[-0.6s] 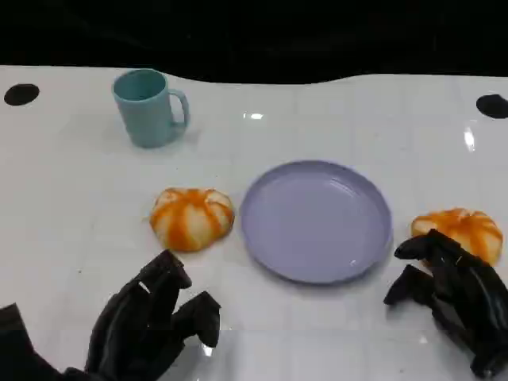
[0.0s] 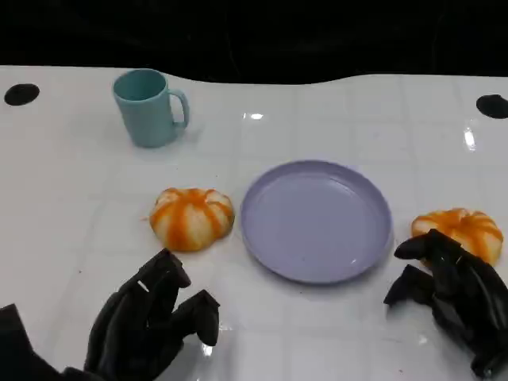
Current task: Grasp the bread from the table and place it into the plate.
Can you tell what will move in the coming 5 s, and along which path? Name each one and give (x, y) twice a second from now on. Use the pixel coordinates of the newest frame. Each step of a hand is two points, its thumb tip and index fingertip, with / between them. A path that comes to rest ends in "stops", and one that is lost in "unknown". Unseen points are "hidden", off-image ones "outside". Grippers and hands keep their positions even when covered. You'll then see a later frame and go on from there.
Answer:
orange striped bread roll: (192, 219) (192, 219) (192, 219) (192, 219) (192, 219) (192, 219) (193, 220) (194, 219) (194, 207) (216, 182) (258, 182)
left robot hand: (211, 345)/(189, 284) (217, 313)/(209, 239) (223, 282)/(229, 193) (220, 268)/(229, 184) (216, 257)/(223, 184) (211, 247)/(217, 184) (207, 246)/(216, 192) (203, 244)/(214, 197) (202, 234)/(211, 187) (221, 209)/(231, 165) (258, 212)/(273, 166)

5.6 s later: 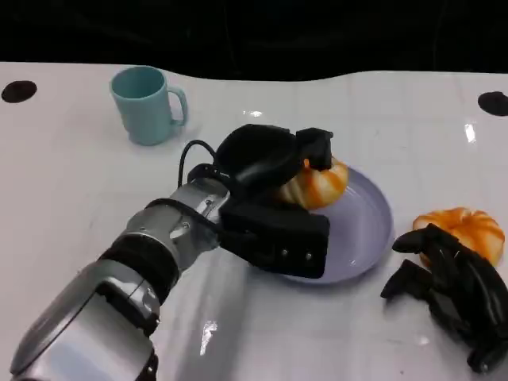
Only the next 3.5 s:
orange striped bread roll: (309, 182) (316, 190) (327, 227) (328, 248) stops
left robot hand: (302, 214)/(323, 168) (303, 219)/(329, 170) (304, 220)/(334, 170) (303, 212)/(333, 162) (293, 202)/(323, 148) (265, 221)/(281, 165) (238, 278)/(225, 218) (223, 333)/(203, 272)

